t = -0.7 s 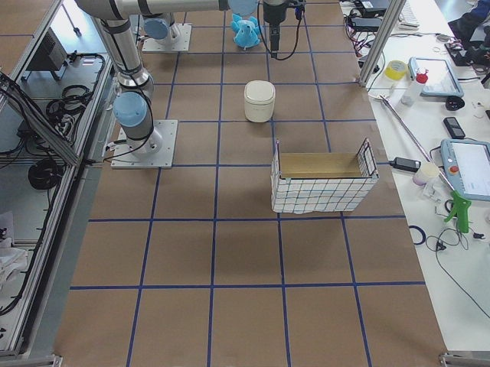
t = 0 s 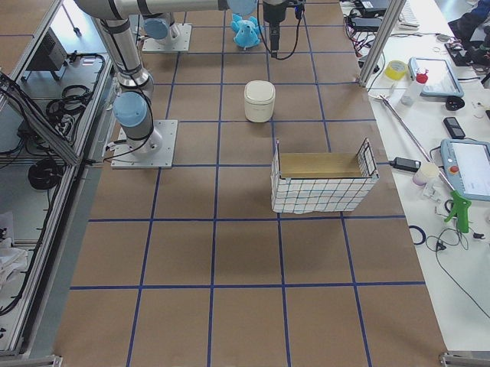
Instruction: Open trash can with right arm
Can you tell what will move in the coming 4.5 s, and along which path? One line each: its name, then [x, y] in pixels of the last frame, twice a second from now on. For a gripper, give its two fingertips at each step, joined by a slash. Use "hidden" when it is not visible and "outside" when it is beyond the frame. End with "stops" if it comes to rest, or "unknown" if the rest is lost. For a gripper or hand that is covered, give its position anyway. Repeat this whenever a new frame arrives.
cream trash can lid: [260, 90] [260, 90] [260, 90] [260, 90] [260, 90] [260, 90] [260, 90] [260, 86] [260, 77] [260, 77]
black robot gripper: [274, 58]/[274, 57] [267, 70]/[267, 69] [259, 82]/[259, 81] [255, 90]/[255, 89] [256, 93]/[256, 91] [257, 95]/[257, 93] [257, 94]/[257, 93] [262, 85]/[262, 84] [273, 65]/[273, 63] [270, 63]/[270, 61]

